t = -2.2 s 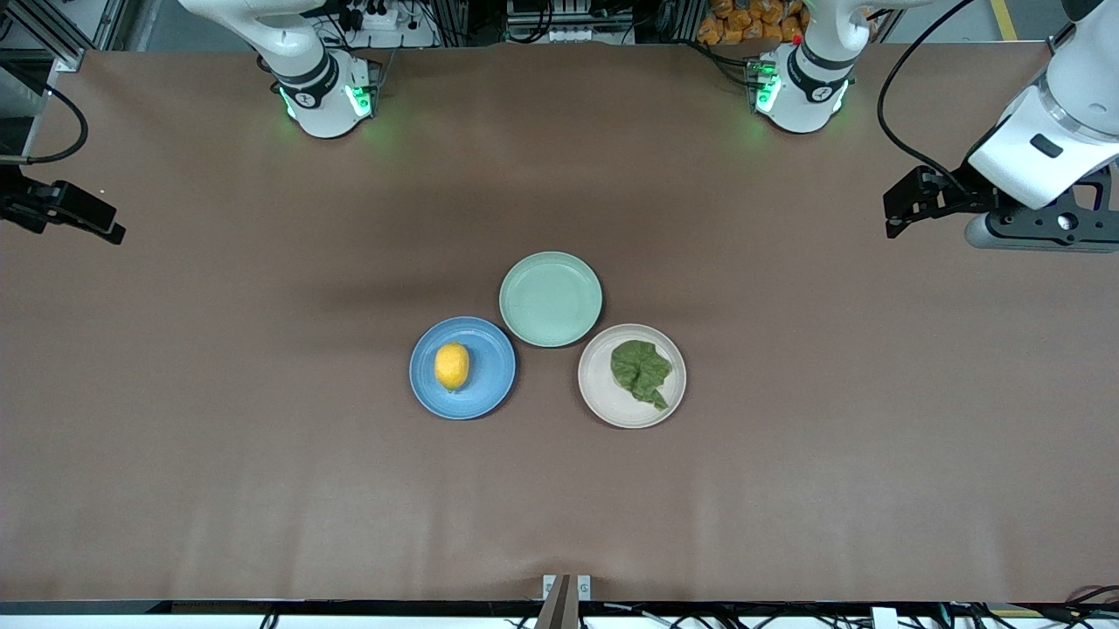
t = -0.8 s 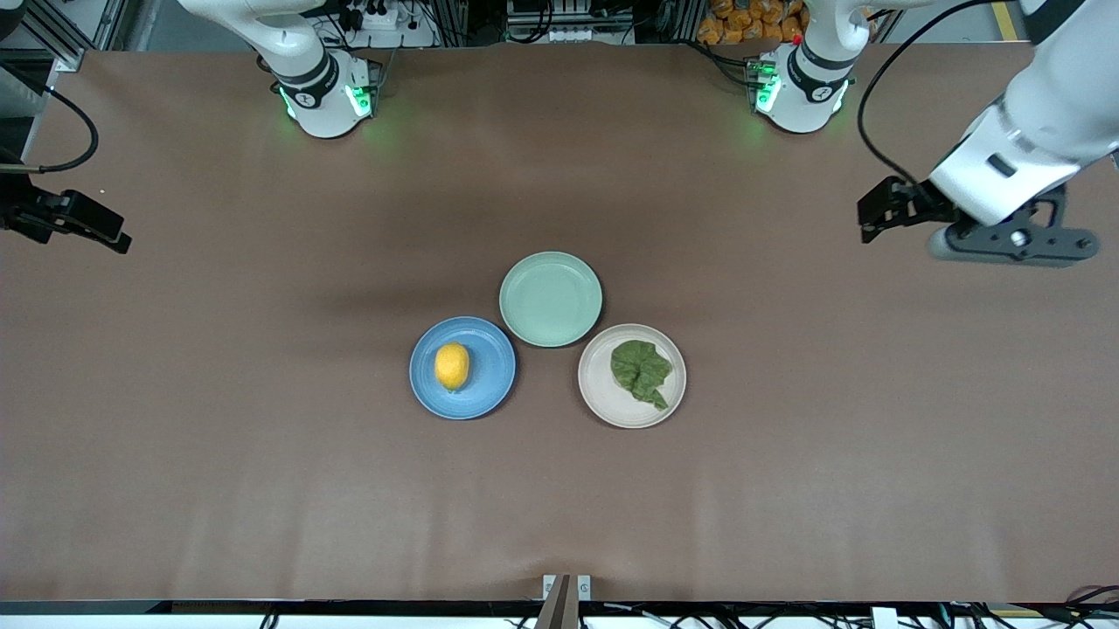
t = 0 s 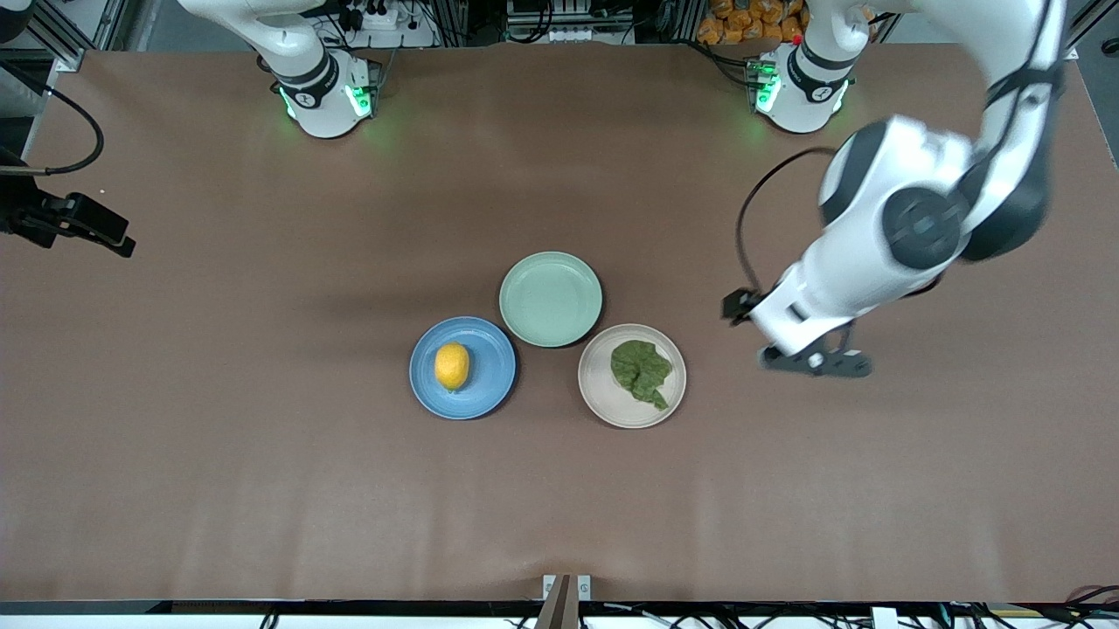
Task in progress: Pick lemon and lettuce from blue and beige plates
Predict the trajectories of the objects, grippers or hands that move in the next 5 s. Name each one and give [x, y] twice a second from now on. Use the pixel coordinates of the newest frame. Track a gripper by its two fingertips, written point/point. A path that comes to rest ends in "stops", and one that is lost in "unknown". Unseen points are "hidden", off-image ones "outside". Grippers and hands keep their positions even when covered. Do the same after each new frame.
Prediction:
green lettuce leaf: [640, 372] [640, 372] [640, 372] [640, 372] hidden hidden hidden hidden [648, 376] [664, 377] hidden
robot's left gripper: [733, 321]/[793, 327] [663, 355]/[715, 357] [642, 372]/[692, 372] [636, 382]/[685, 382] [630, 381]/[678, 384] [617, 372]/[663, 375] [617, 373]/[658, 373] [630, 378]/[639, 378] [642, 376]/[644, 376] [674, 378]/[676, 377] [719, 380]/[721, 379]
robot's right gripper: [56, 242]/[128, 250] [58, 244]/[130, 253] [69, 248]/[141, 255] [96, 256]/[165, 260] [154, 276]/[218, 280] [253, 317]/[309, 320] [335, 344]/[385, 350] [385, 355]/[432, 362] [413, 363]/[458, 373] [423, 366]/[466, 375] [433, 370]/[461, 376]

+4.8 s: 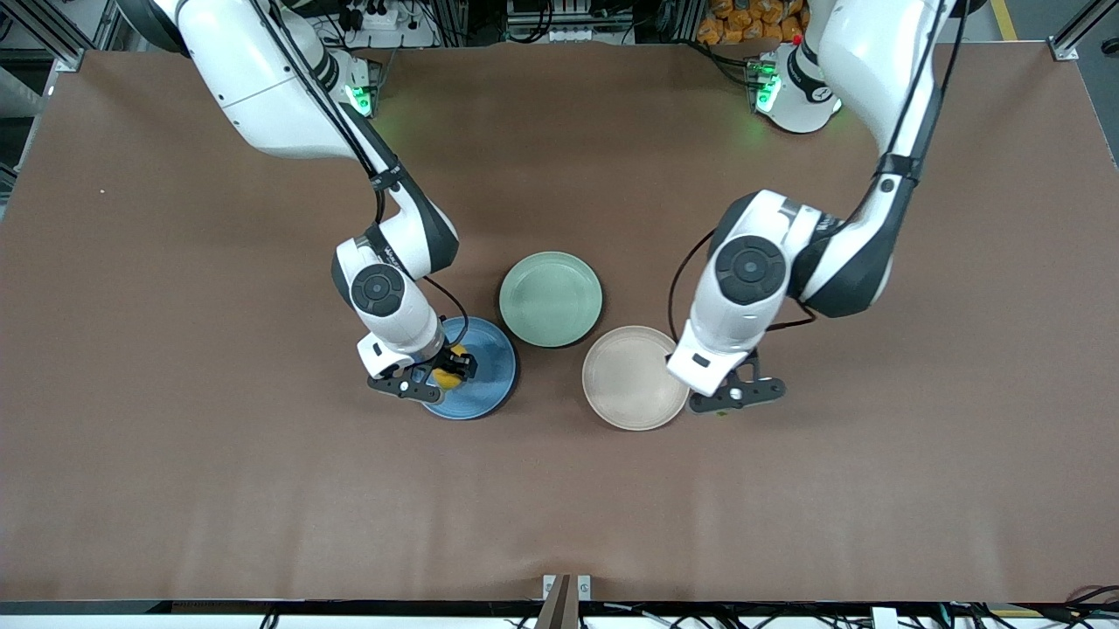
yellow lemon: [451, 365] [449, 365] [414, 366] [379, 367] [334, 365] [286, 355] [264, 346] [263, 341] [271, 338] stops
green lettuce leaf: hidden hidden hidden [831, 397] [803, 394] [787, 393] stops
robot's left gripper: [702, 375]/[704, 375] [752, 389]/[755, 388] [819, 397]/[821, 397] [856, 397]/[863, 397] [823, 387]/[869, 387] [836, 356]/[890, 353] [843, 309]/[897, 305] [845, 295]/[902, 292] [877, 296]/[941, 294] [903, 247]/[976, 244] [915, 208]/[992, 206]
robot's right gripper: [428, 368]/[464, 376] [437, 369]/[465, 376] [423, 371]/[451, 379] [371, 372]/[402, 379] [318, 373]/[350, 375] [272, 364]/[304, 362] [248, 351]/[279, 348] [255, 345]/[285, 343] [259, 342]/[287, 341] [260, 345]/[289, 344] [247, 350]/[292, 348]

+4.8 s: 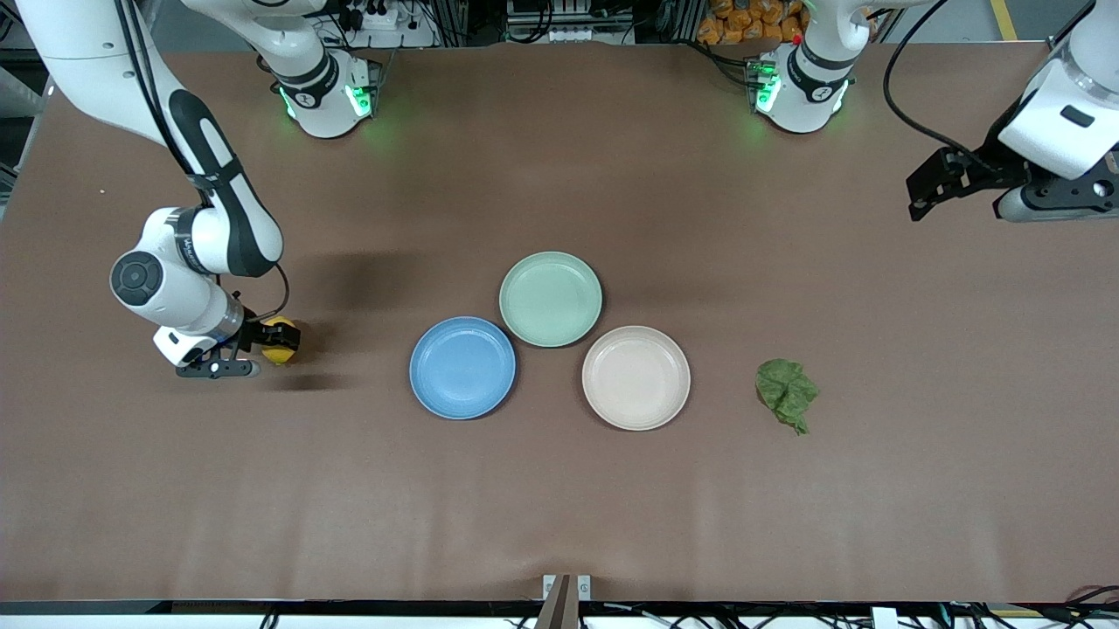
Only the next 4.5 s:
robot's left gripper: [914, 217]/[991, 214] [918, 199]/[997, 200] [920, 196]/[999, 200] [921, 196]/[1001, 200] [924, 197]/[1004, 200] [938, 199]/[1018, 200] stops
robot's right gripper: [251, 347]/[292, 345] [241, 347]/[287, 345] [208, 330]/[259, 327] [171, 325]/[228, 321] [127, 309]/[190, 305] [77, 282]/[146, 280] [57, 259]/[129, 259] [38, 251]/[113, 253] [37, 251]/[111, 256] [32, 256]/[106, 260]

